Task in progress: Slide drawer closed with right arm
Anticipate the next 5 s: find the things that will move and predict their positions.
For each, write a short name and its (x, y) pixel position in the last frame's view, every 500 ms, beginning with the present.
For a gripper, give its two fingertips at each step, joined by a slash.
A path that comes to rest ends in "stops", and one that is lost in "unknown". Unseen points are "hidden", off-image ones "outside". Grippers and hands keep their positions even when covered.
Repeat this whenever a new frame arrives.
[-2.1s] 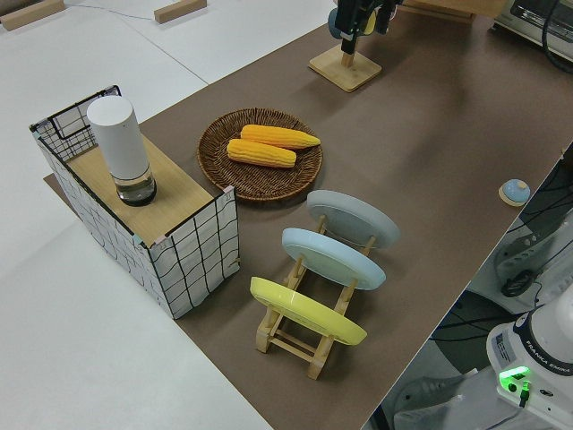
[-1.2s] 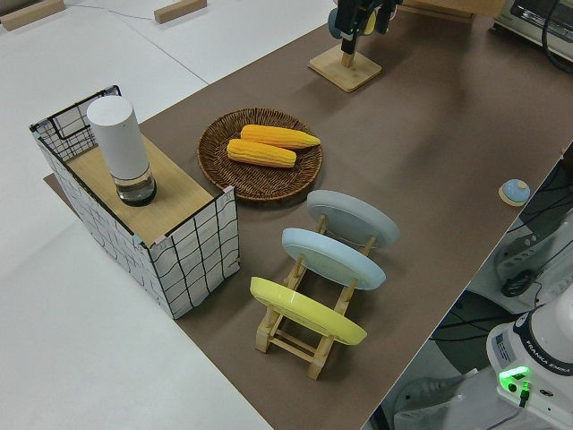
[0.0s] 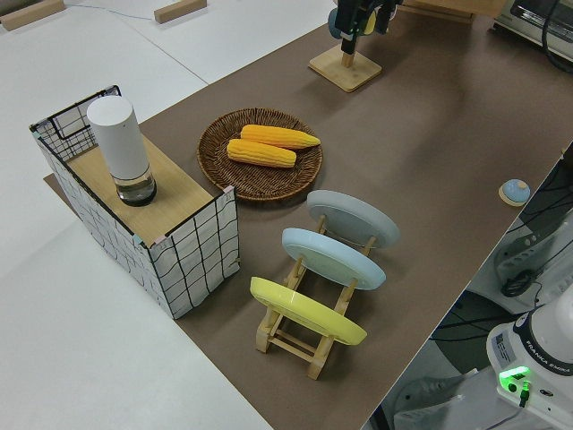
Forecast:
black robot gripper: outside outside outside outside (475, 2)/(479, 3) (461, 5)/(465, 6) (447, 9)/(450, 10) outside outside outside outside

